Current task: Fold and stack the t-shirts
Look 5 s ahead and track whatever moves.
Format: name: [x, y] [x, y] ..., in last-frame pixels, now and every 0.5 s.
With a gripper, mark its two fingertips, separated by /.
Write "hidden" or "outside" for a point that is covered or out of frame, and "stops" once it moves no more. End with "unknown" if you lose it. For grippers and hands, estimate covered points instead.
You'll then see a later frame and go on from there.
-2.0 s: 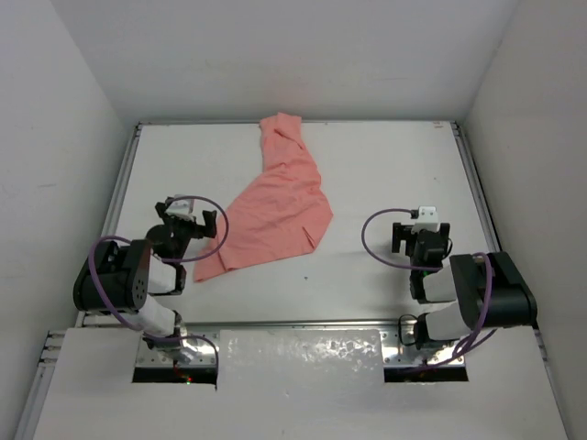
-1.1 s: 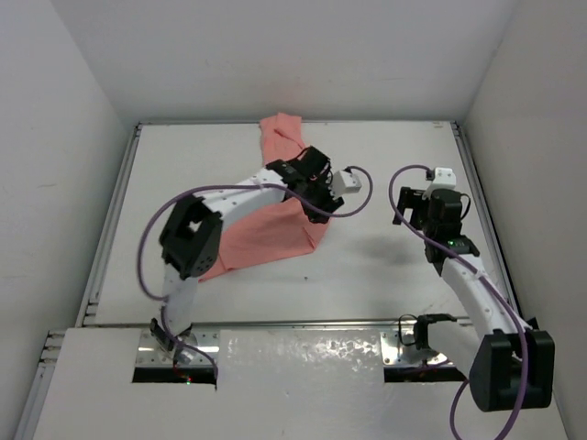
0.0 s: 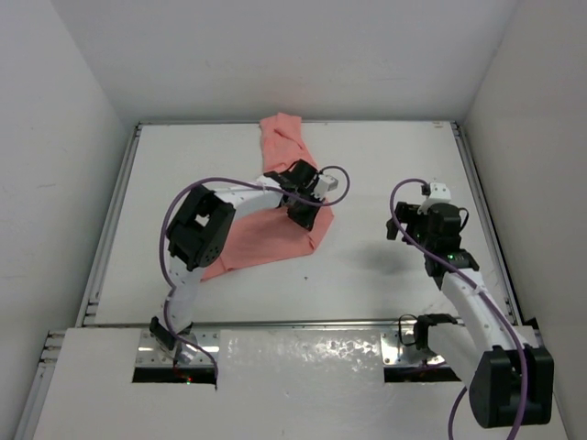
salmon pink t-shirt: [274, 211] [254, 212] [241, 222] [254, 237] [281, 262] [281, 262] [281, 261] [290, 231] [321, 167] [338, 197] [336, 238]
robot's left gripper: [311, 229]/[313, 230] [240, 259]/[240, 261] [222, 263]/[222, 265] [224, 238]/[225, 240] [229, 229]/[229, 231] [231, 229]/[231, 231] [231, 228]/[232, 230] [222, 168]/[224, 170] [156, 68]/[160, 70] [90, 69]/[96, 72] [194, 122]/[197, 123]
robot's right gripper: [389, 222]/[416, 224] [357, 216]/[380, 214] [275, 167]/[297, 169] [313, 215]/[315, 215] [358, 212]/[385, 210] [379, 233]/[397, 236] [378, 236]/[380, 236] [408, 186]/[408, 186] [534, 68]/[535, 68] outside [472, 53]/[473, 52]

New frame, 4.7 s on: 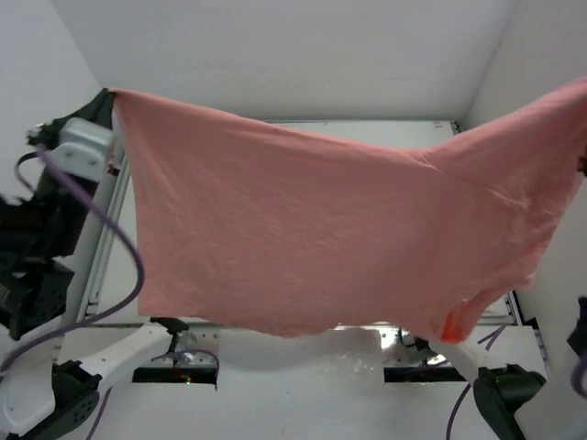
salmon pink t-shirt: [341, 222] [333, 246] [321, 224] [314, 212] stops
robot's left gripper: [123, 82]/[127, 84] [211, 161]/[213, 163] [219, 141]/[220, 142] [209, 126]/[225, 134] [174, 132]/[191, 139] [183, 229]/[202, 234] [198, 241]/[200, 242] [170, 245]/[194, 253] [191, 242]/[195, 265] [198, 244]/[196, 268] [201, 247]/[200, 255]
robot's right gripper: outside [412, 100]/[412, 100] [379, 98]/[380, 97] [375, 104]/[394, 104] [405, 132]/[435, 136] [393, 248]/[416, 251] [393, 274]/[406, 277] [395, 268]/[411, 272] [390, 272]/[408, 276] [379, 298]/[395, 302] [378, 295]/[380, 296]

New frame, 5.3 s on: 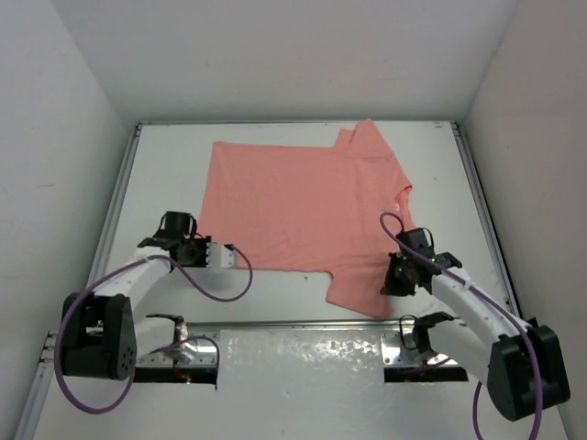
salmon pink t-shirt: [310, 213] [304, 224] [301, 213] [302, 207] [301, 207] [301, 207] [301, 207] [301, 207] [302, 208] [300, 215] [301, 221]
robot's left gripper: [200, 253]/[200, 255] [192, 269]/[192, 271] [192, 231]/[192, 233] [194, 234]/[195, 236] [192, 231]/[194, 233] [174, 204]/[186, 209] [182, 220]/[195, 225] [186, 243]/[201, 246] [192, 250]/[194, 250] [181, 248]/[183, 249] [166, 237]/[190, 246]
robot's right gripper: [382, 291]/[382, 291] [391, 282]/[391, 282] [389, 220]/[389, 220] [379, 198]/[379, 198] [375, 198]/[375, 198] [374, 197]/[375, 198] [383, 196]/[405, 200] [397, 238]/[415, 246] [406, 242]/[406, 242] [408, 264]/[408, 264] [408, 260]/[428, 267]

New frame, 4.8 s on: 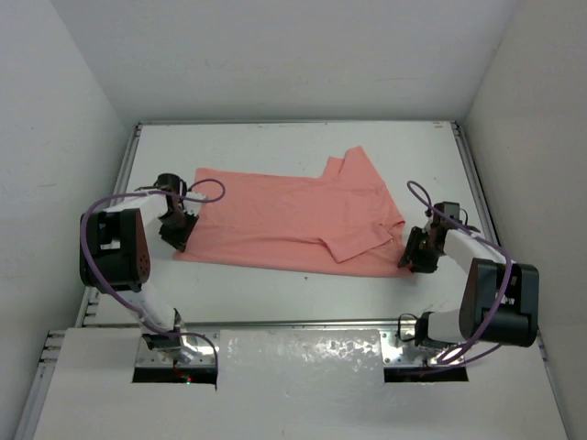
salmon pink t-shirt: [301, 221] [301, 222] [301, 222] [301, 222] [301, 222] [301, 222] [300, 232] [299, 240] stops
robot's left gripper: [178, 248]/[183, 250] [162, 191]/[188, 201] [186, 186]/[210, 194] [169, 252]/[195, 256] [181, 255]/[189, 256] [186, 255]/[188, 256] [181, 261]/[183, 261] [163, 275]/[190, 284] [163, 181]/[182, 182] [182, 196]/[202, 195] [189, 194]/[207, 193]
robot's right gripper: [401, 265]/[412, 270] [414, 234]/[439, 242] [400, 212]/[417, 218] [395, 279]/[415, 289] [394, 266]/[414, 277] [395, 259]/[414, 272] [408, 278]/[408, 278] [410, 273]/[437, 292] [389, 169]/[402, 173] [359, 155]/[373, 161] [353, 162]/[363, 166]

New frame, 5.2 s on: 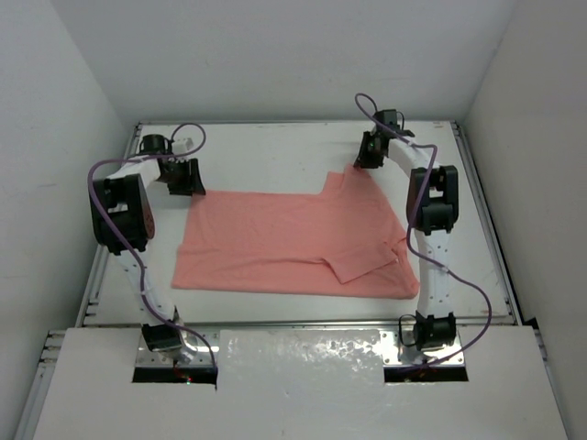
salmon pink t-shirt: [299, 240] [299, 241] [293, 246] [292, 246] [292, 247] [293, 249] [296, 255] [295, 256] [296, 259] stops
robot's left gripper: [195, 193]/[207, 193] [204, 193]/[206, 193] [197, 204]/[198, 206] [188, 181]/[200, 182] [199, 192]/[201, 192] [197, 190]/[198, 191] [191, 227]/[192, 229] [184, 211]/[185, 213] [185, 232]/[186, 234] [182, 208]/[183, 210] [184, 236]/[188, 244]
robot's right gripper: [356, 166]/[361, 168] [365, 182]/[365, 182] [383, 219]/[384, 219] [375, 207]/[376, 207] [376, 205]/[376, 205] [385, 201]/[385, 201] [394, 244]/[394, 244] [397, 240]/[397, 240] [391, 265]/[391, 265] [398, 260]/[398, 260] [394, 273]/[394, 273]

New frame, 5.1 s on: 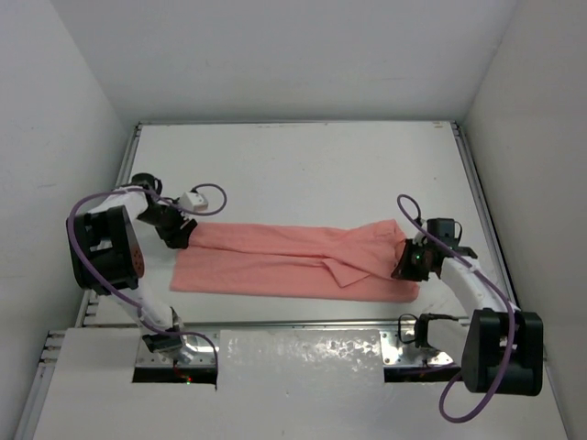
robot's left gripper: [181, 234]/[188, 246] [261, 159]/[265, 165] [339, 231]/[345, 239] [355, 233]/[359, 240] [351, 235]/[356, 243] [353, 245]/[354, 246] [345, 243]/[346, 244] [339, 234]/[341, 235] [332, 235]/[333, 236] [326, 238]/[333, 243] [326, 234]/[334, 240]
robot's right gripper: [393, 274]/[394, 274] [391, 273]/[391, 273] [391, 272]/[391, 272] [391, 270]/[391, 270] [391, 269]/[391, 269] [391, 269]/[391, 269] [395, 260]/[396, 260] [395, 238]/[395, 238] [390, 233]/[391, 233] [390, 231]/[402, 233] [380, 228]/[380, 228]

